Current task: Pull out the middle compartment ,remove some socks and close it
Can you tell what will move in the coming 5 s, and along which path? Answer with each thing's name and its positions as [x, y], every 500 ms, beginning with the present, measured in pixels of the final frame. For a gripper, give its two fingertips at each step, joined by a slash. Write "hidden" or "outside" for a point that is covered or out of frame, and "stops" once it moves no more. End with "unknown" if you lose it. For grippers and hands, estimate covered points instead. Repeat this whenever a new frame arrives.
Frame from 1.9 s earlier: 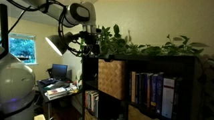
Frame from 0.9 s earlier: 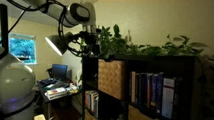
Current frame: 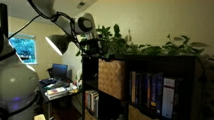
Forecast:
gripper: [102, 60]/[93, 62] [103, 61]/[93, 62] [106, 61]/[97, 63] [109, 61]/[100, 63] [110, 63]/[101, 65] [109, 64]/[100, 67] [104, 65]/[95, 66] [102, 64]/[92, 65] [106, 58]/[97, 59] [110, 57]/[101, 58] [111, 61]/[104, 60]

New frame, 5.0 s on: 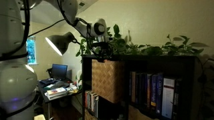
striped sock with orange patch: hidden [107, 62] hidden [106, 62] [107, 58] [112, 51] [120, 48] [124, 50] stops
gripper: [111, 61]/[104, 60] [111, 63]/[104, 63] [111, 65]/[106, 65] [109, 63]/[107, 63] [107, 58]/[106, 58] [113, 50]/[111, 50] [121, 46]/[120, 47] [125, 51]/[124, 52] [124, 47]/[118, 49] [116, 44]/[108, 47] [111, 51]/[103, 52]

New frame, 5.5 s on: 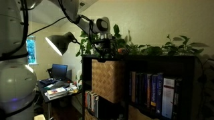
gripper: [112, 61]/[104, 61] [114, 68]/[106, 67] [114, 71]/[106, 71] [111, 72]/[108, 71] [108, 66]/[108, 66] [108, 57]/[108, 57] [110, 62]/[106, 61] [113, 66]/[106, 66] [114, 68]/[106, 69] [113, 71]/[104, 71] [111, 72]/[106, 72]

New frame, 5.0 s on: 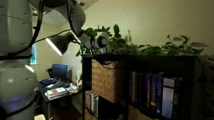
grey-brown wool socks: hidden hidden hidden hidden [104, 62] [108, 56] [112, 53] [116, 48] [123, 42] [131, 44] [139, 47]
gripper: [111, 72]/[106, 72] [107, 73]/[106, 73] [107, 71]/[107, 71] [108, 67]/[108, 67] [109, 61]/[108, 61] [111, 53]/[110, 53] [115, 49]/[115, 49] [120, 43]/[119, 43] [125, 34]/[124, 34] [132, 36]/[132, 36] [139, 42]/[138, 42]

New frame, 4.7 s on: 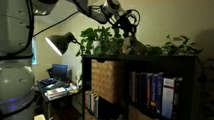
striped sock with orange patch: [127, 50] [127, 50] [126, 49] [124, 49] stops
grey-brown wool socks: [135, 45] [142, 48] [145, 50] stops
gripper: [136, 39]/[135, 39] [141, 43]/[140, 43] [143, 45]/[140, 47] [143, 43]/[136, 47] [142, 35]/[134, 42] [135, 34]/[128, 40] [126, 34]/[118, 38] [115, 40]/[110, 42] [104, 48]/[103, 48] [97, 54]/[97, 54] [97, 61]/[97, 61]

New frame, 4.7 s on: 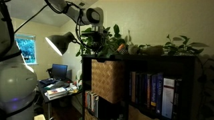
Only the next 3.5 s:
woven wicker basket: [108, 80] [108, 80] [108, 80] [109, 80] [111, 80] [113, 79] stops
gripper: [97, 57]/[96, 57] [97, 64]/[97, 63] [97, 67]/[97, 67] [101, 68]/[100, 68] [105, 68]/[104, 68] [109, 69]/[108, 69] [106, 69]/[106, 69] [100, 66]/[99, 66]

